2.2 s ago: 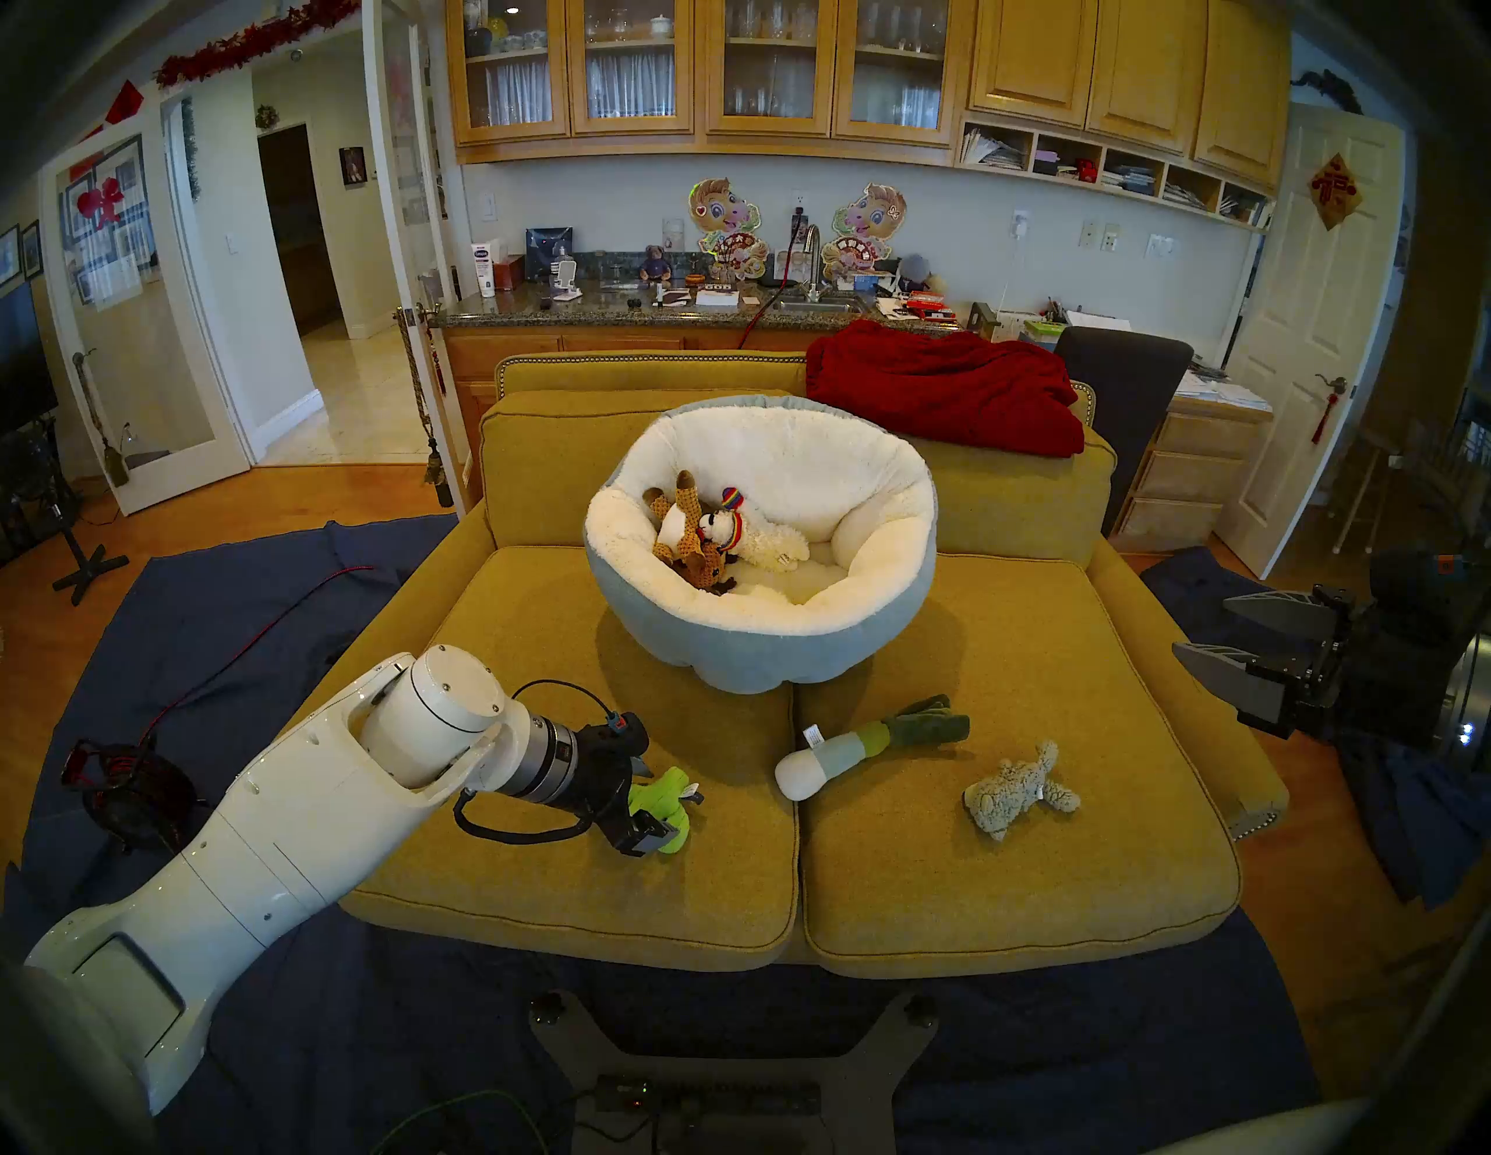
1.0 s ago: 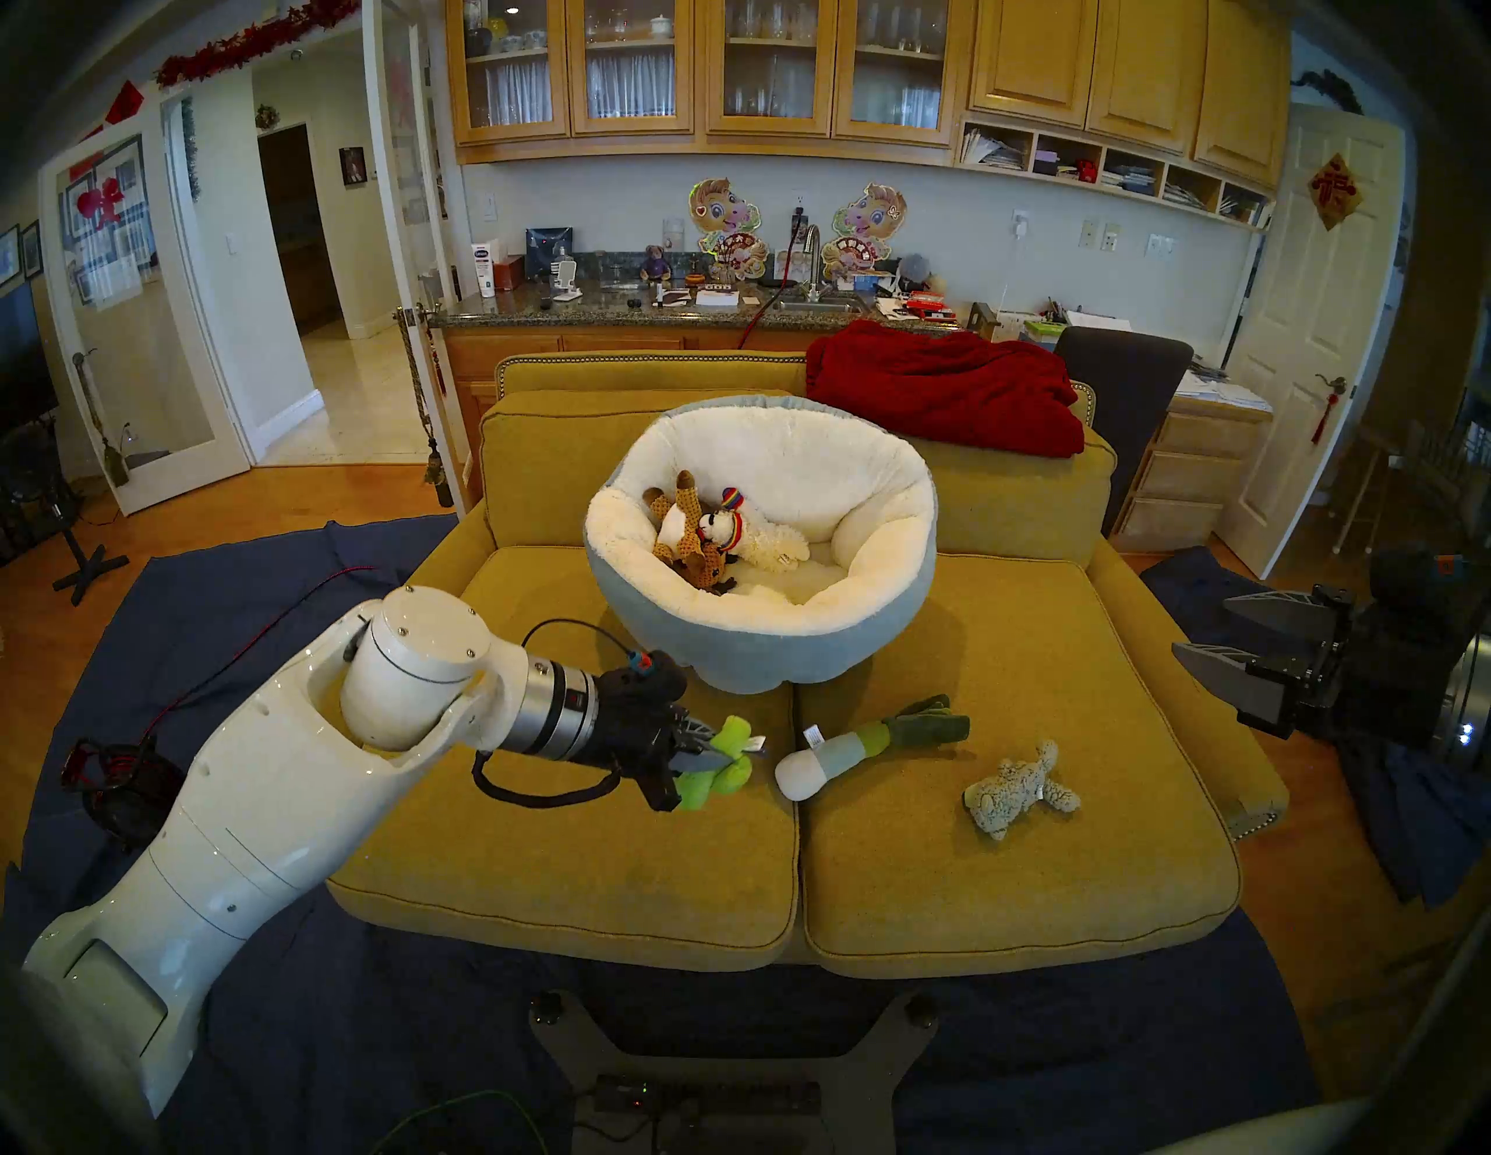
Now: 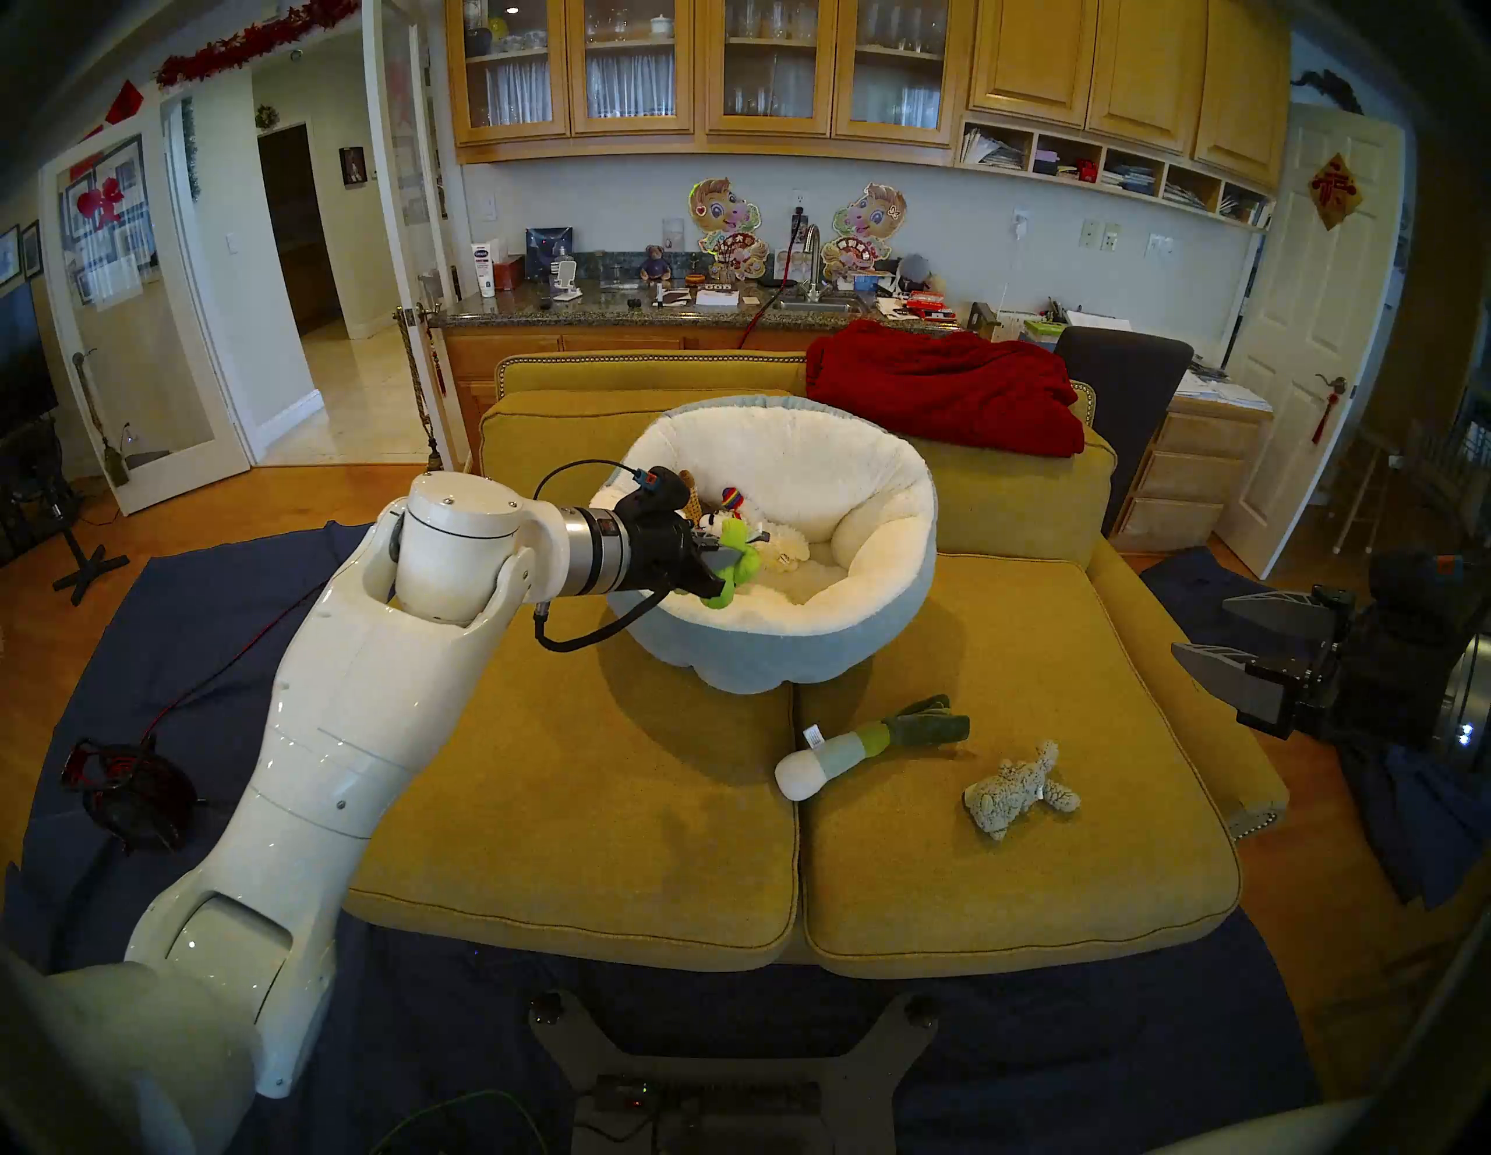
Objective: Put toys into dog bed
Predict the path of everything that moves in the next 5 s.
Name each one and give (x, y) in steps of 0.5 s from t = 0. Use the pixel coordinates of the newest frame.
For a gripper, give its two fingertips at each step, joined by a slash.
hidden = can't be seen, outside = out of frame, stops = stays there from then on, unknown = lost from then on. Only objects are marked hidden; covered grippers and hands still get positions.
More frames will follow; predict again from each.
lime green plush toy: (731, 561) (733, 573) (741, 580) (736, 591) stops
robot's left gripper: (708, 549)/(712, 552) (708, 530)/(712, 532) (714, 511)/(761, 532) (752, 518)/(791, 552) (705, 582)/(734, 625) (662, 630)/(685, 685) (620, 631)/(654, 684) stops
robot's right gripper: (1280, 621)/(1236, 665) (1279, 621)/(1236, 665) (1279, 621)/(1236, 665) (1280, 621)/(1236, 665) (1280, 621)/(1236, 665) (1280, 621)/(1237, 665) (1280, 620)/(1237, 665) (1281, 621)/(1238, 665) (1276, 629)/(1230, 671) (1214, 693)/(1171, 747) (1181, 738)/(1139, 787)

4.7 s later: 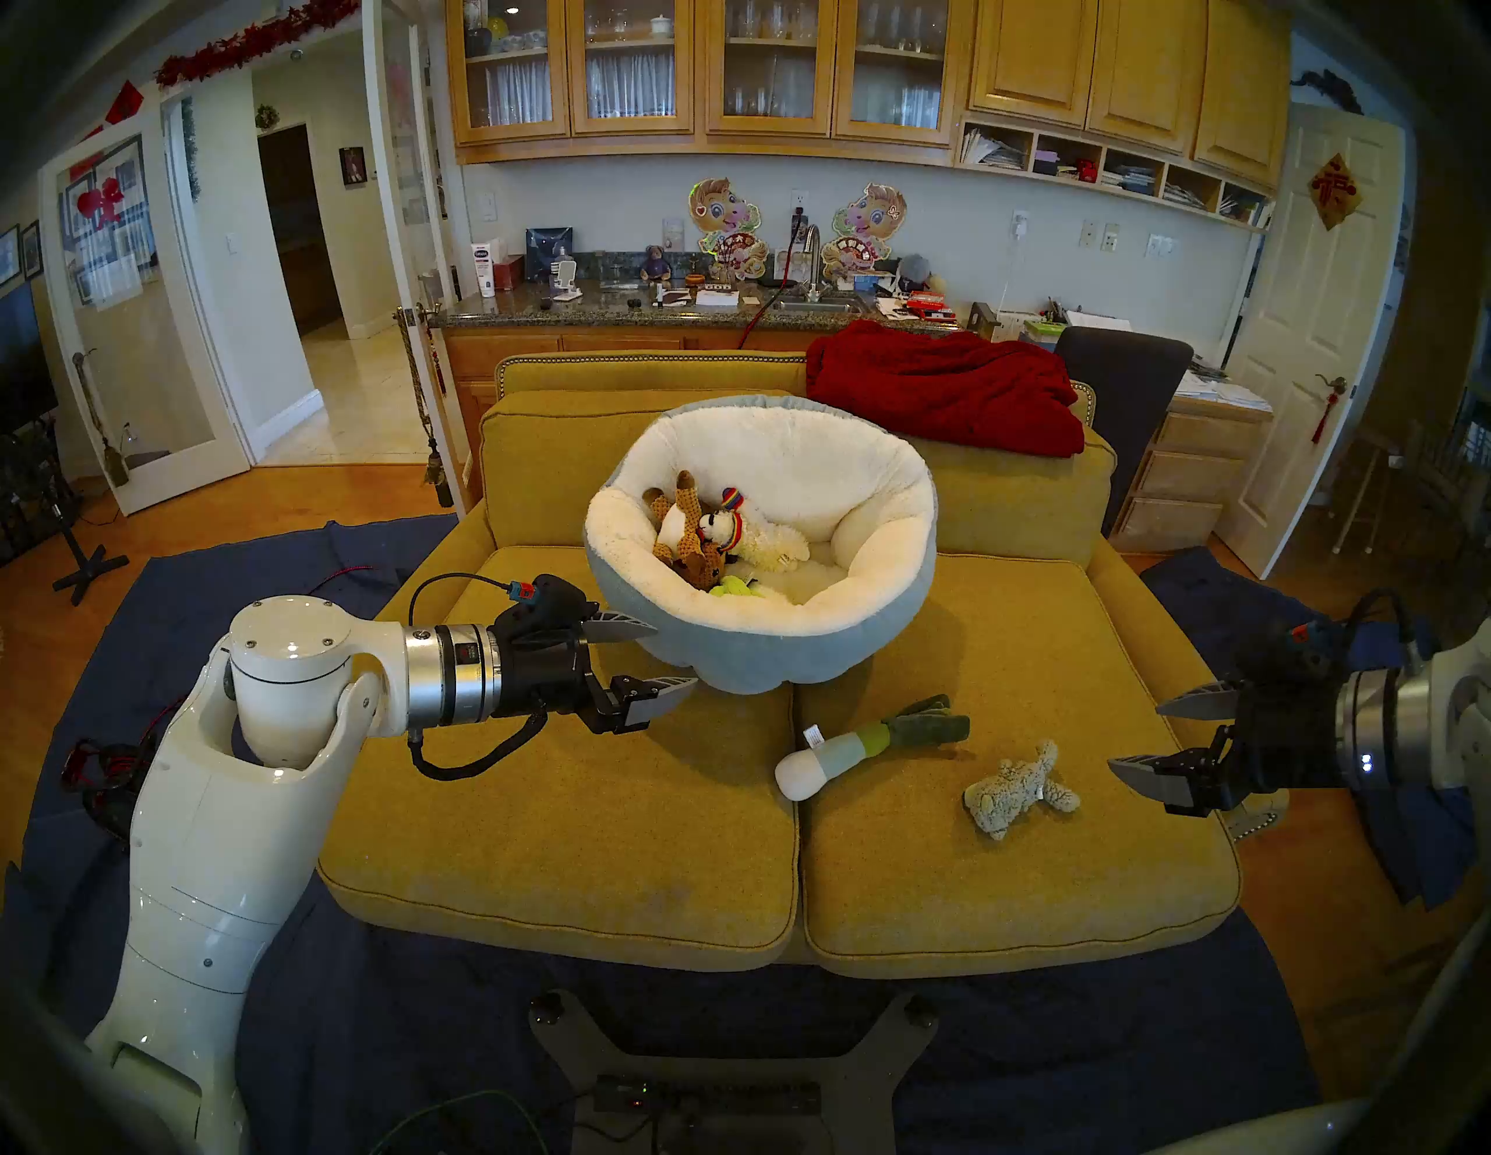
grey fuzzy plush toy: (1016, 792) (1016, 792) (1016, 792) (1016, 792) (1016, 792) (1016, 792) (1014, 790) (1012, 771) (1035, 704) (1041, 605) (990, 564)
robot's right gripper: (1203, 711)/(1161, 764) (1169, 752)/(1127, 799) (1139, 759)/(1095, 802) (1107, 755)/(1060, 796) (1080, 783)/(1033, 822) (1070, 773)/(1021, 810) (1059, 775)/(1007, 807) (1027, 774)/(1018, 779) (1065, 702)/(1063, 703) (1061, 605)/(1060, 606) (1018, 559)/(1017, 561)

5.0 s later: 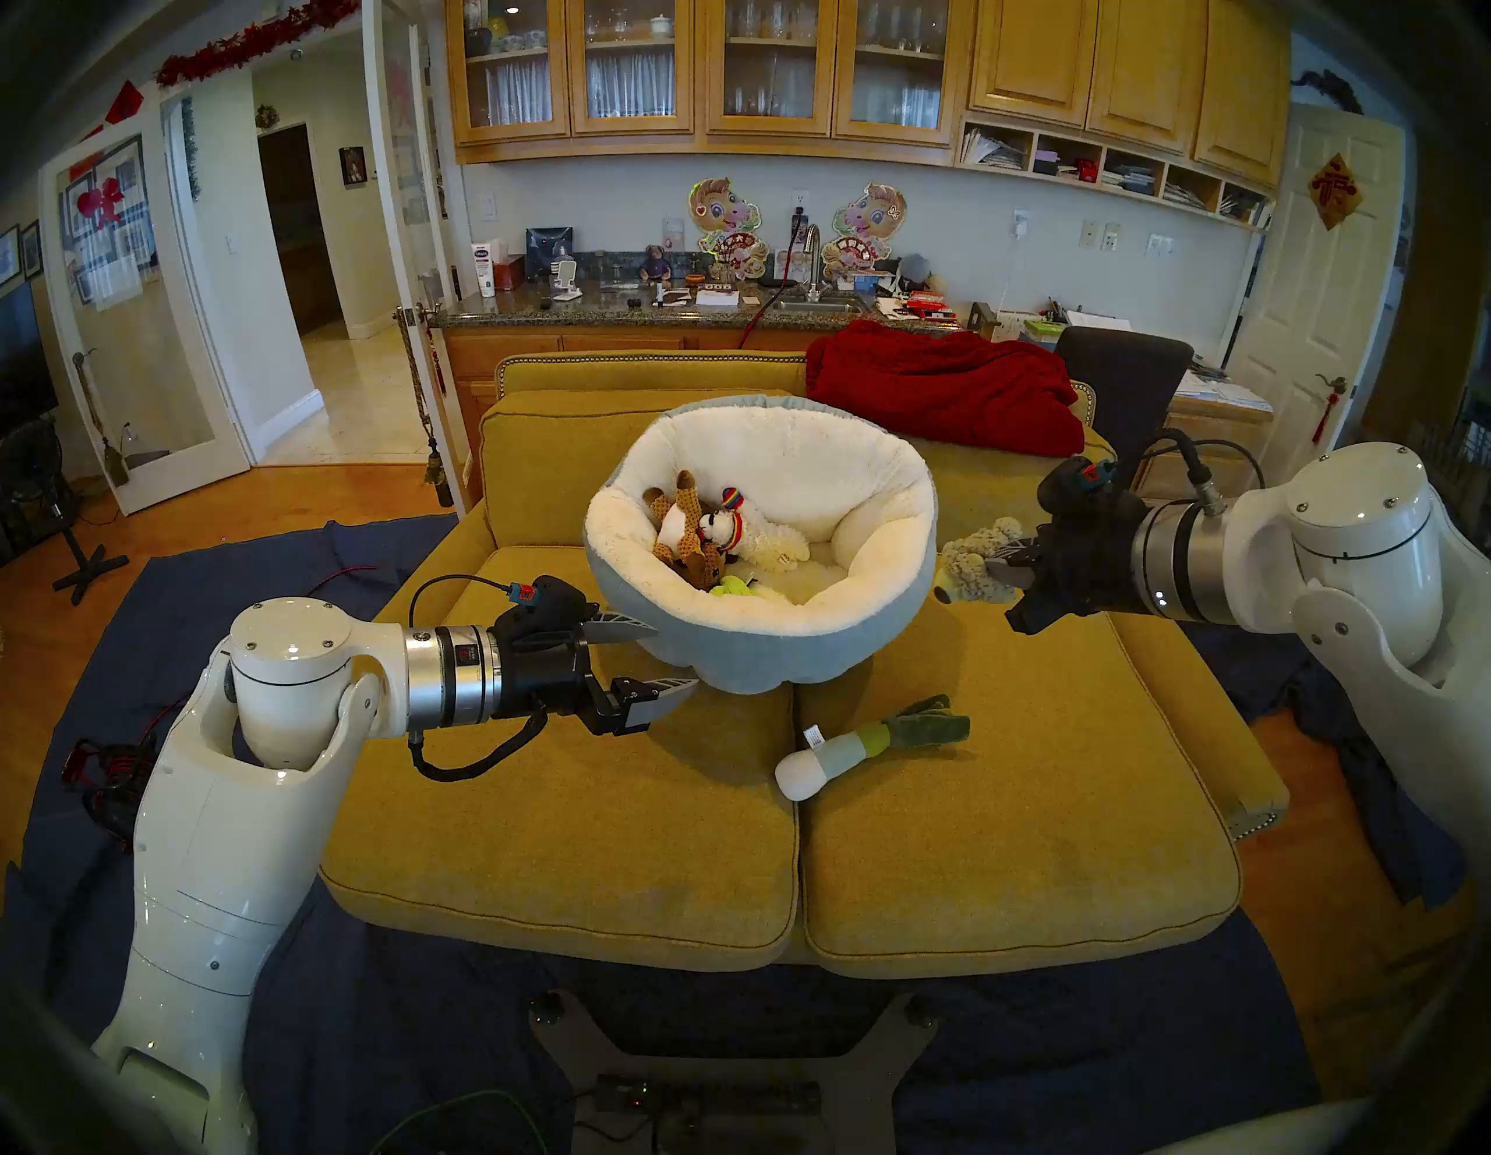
grey fuzzy plush toy: (990, 564) (939, 571) (904, 557) (878, 536) (853, 516) (827, 496) (811, 501) (804, 550) (799, 589) stops
robot's right gripper: (1018, 559)/(1017, 561) (969, 567)/(967, 568) (935, 554)/(934, 555) (900, 533)/(898, 534) (873, 508)/(871, 509) (854, 489)/(852, 490) (829, 489)/(828, 489) (845, 473)/(792, 503) (860, 434)/(808, 473) (892, 460)/(847, 506) (940, 507)/(903, 558)

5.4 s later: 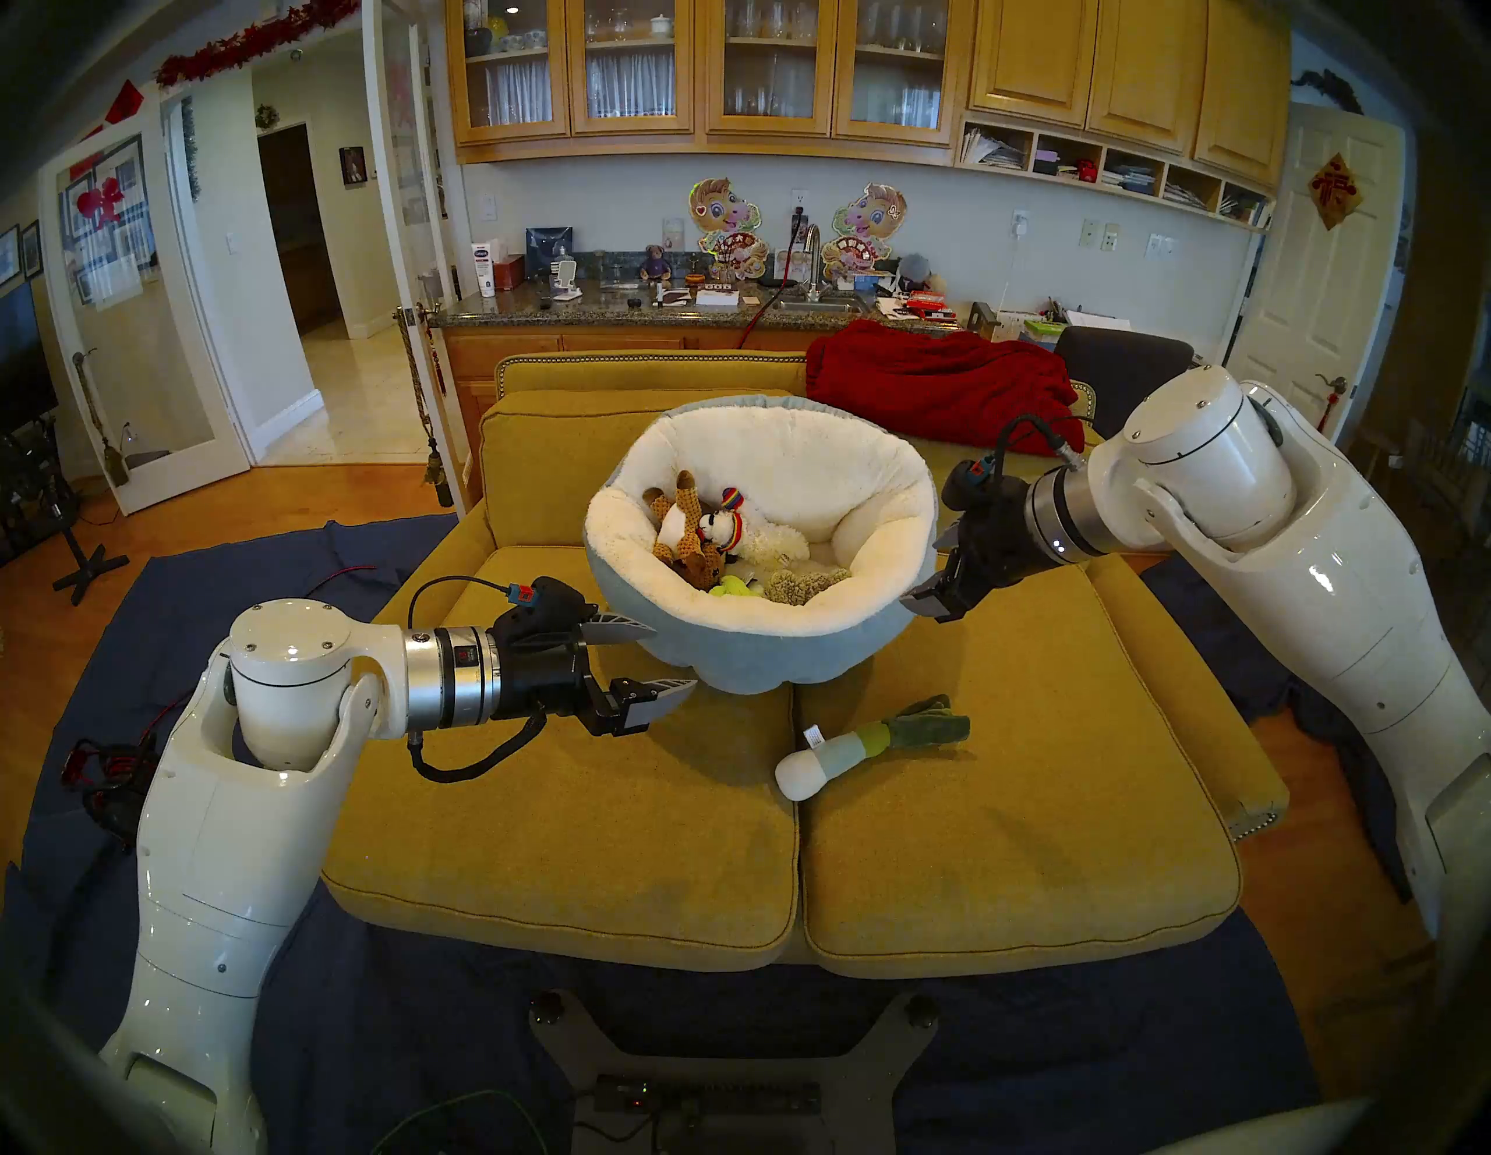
robot's right gripper: (958, 537)/(926, 589) (962, 569)/(931, 619) (959, 609)/(929, 659) (981, 649)/(949, 694) (978, 689)/(947, 733) (979, 709)/(951, 754) (980, 711)/(953, 756) (969, 704)/(944, 752) (964, 705)/(942, 755) (969, 707)/(948, 758) (948, 695)/(925, 745)

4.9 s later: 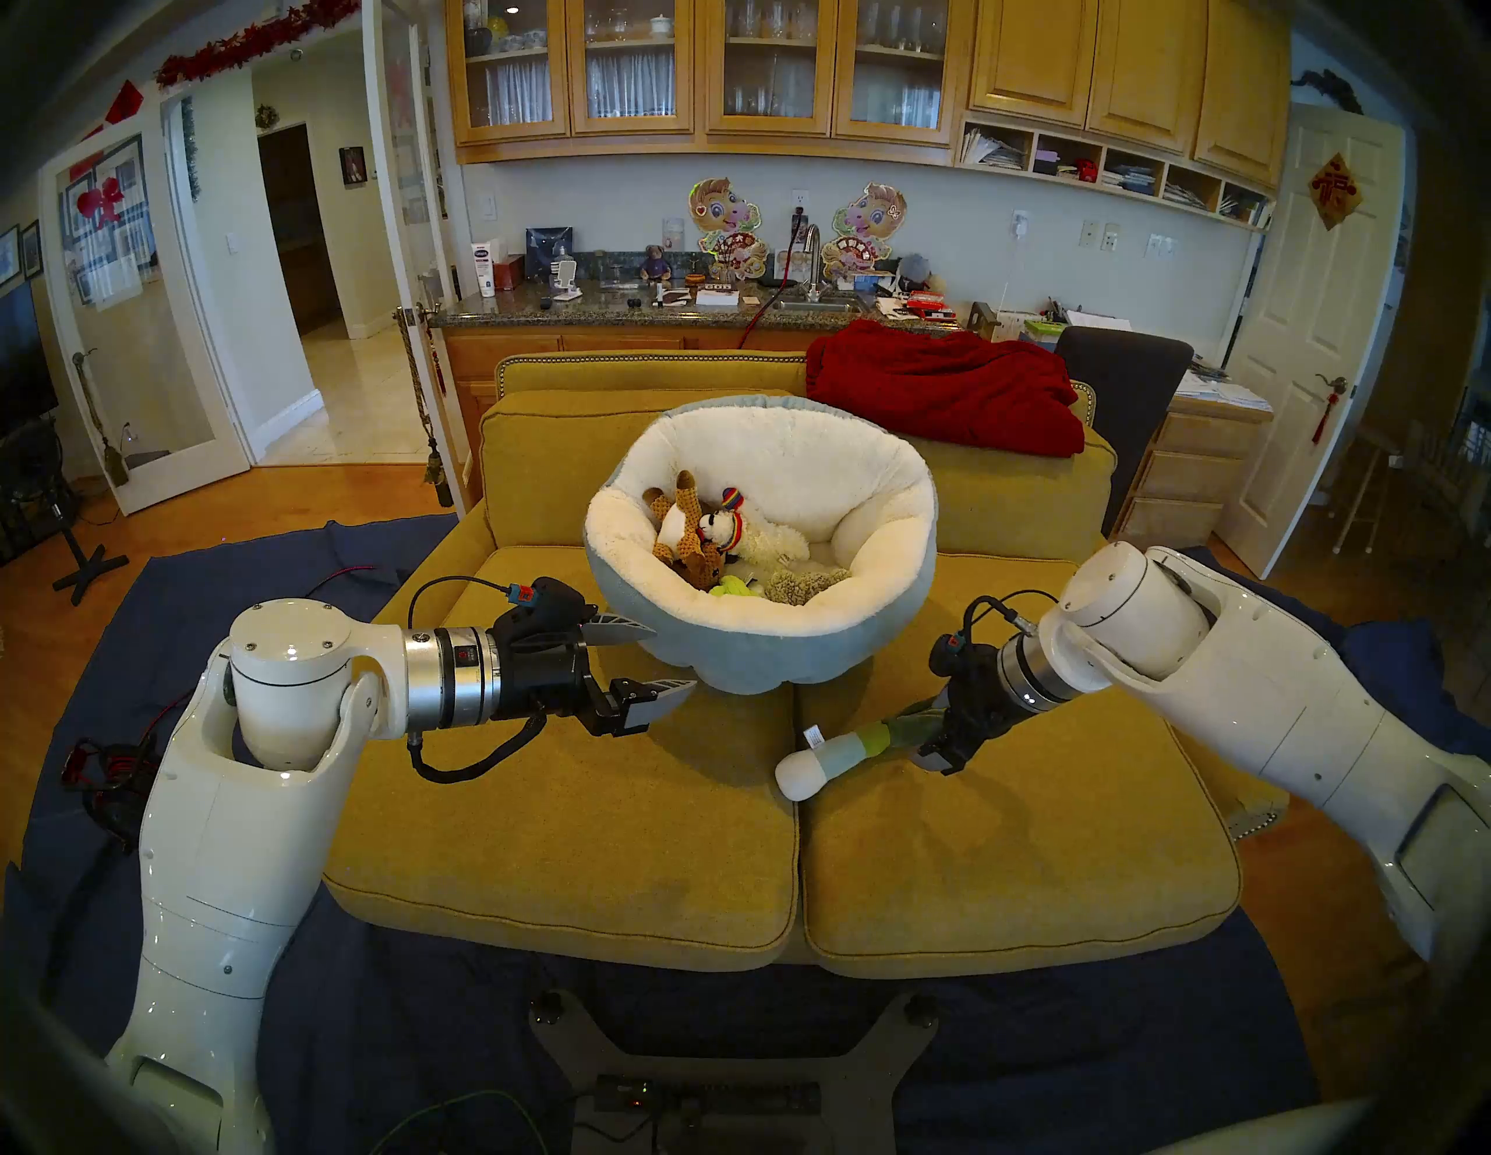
plush leek toy: (869, 743) (869, 743) (871, 752) (876, 754) (887, 742) (913, 693) (929, 611) (909, 528) (866, 480) (835, 489) (818, 511)
robot's right gripper: (955, 700)/(933, 750) (943, 694)/(918, 741) (937, 708)/(915, 750) (930, 743)/(929, 745) (945, 719)/(945, 720) (969, 684)/(968, 685) (979, 590)/(978, 591) (959, 495)/(958, 496) (921, 438)/(919, 439) (857, 480)/(856, 482) (848, 479)/(847, 481)

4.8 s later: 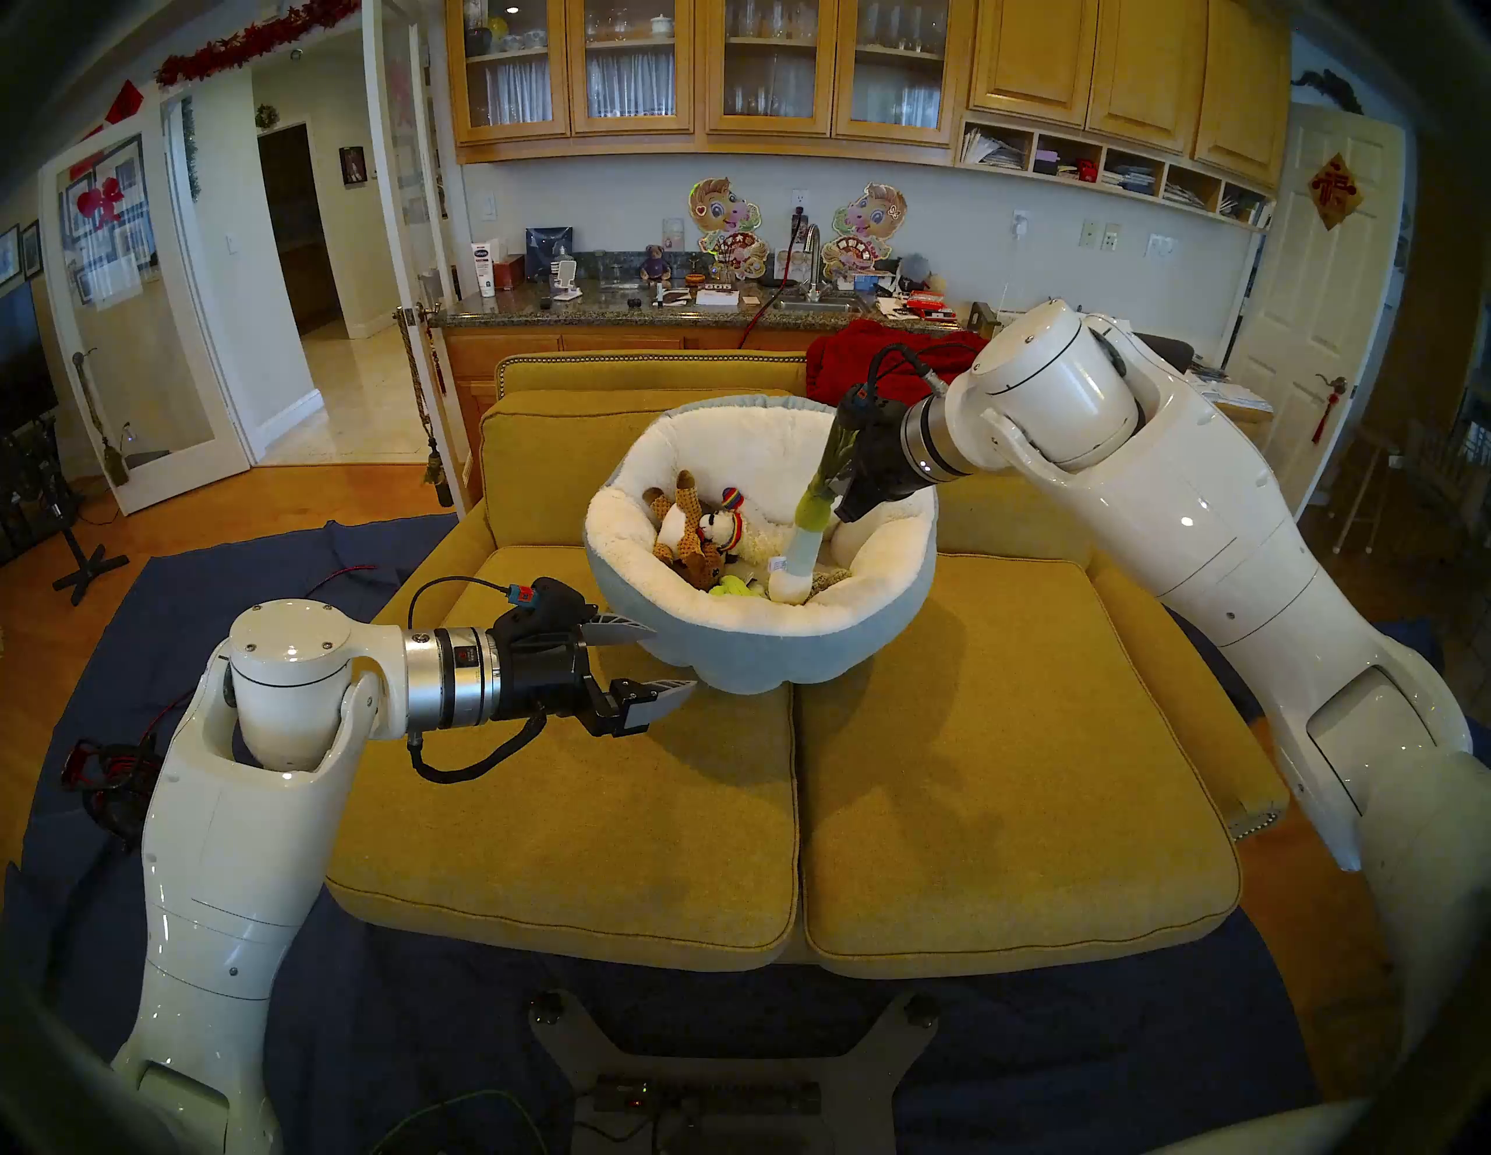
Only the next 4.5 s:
plush leek toy: (818, 503) (818, 524) (827, 536) (836, 547) stops
robot's right gripper: (850, 477)/(849, 478) (848, 505)/(847, 506) (878, 520)/(843, 565) (881, 521)/(846, 569) (884, 548)/(854, 601) (928, 591)/(899, 645) (953, 580)/(912, 620) (976, 571)/(926, 593) (980, 602)/(926, 615) (976, 624)/(921, 642)

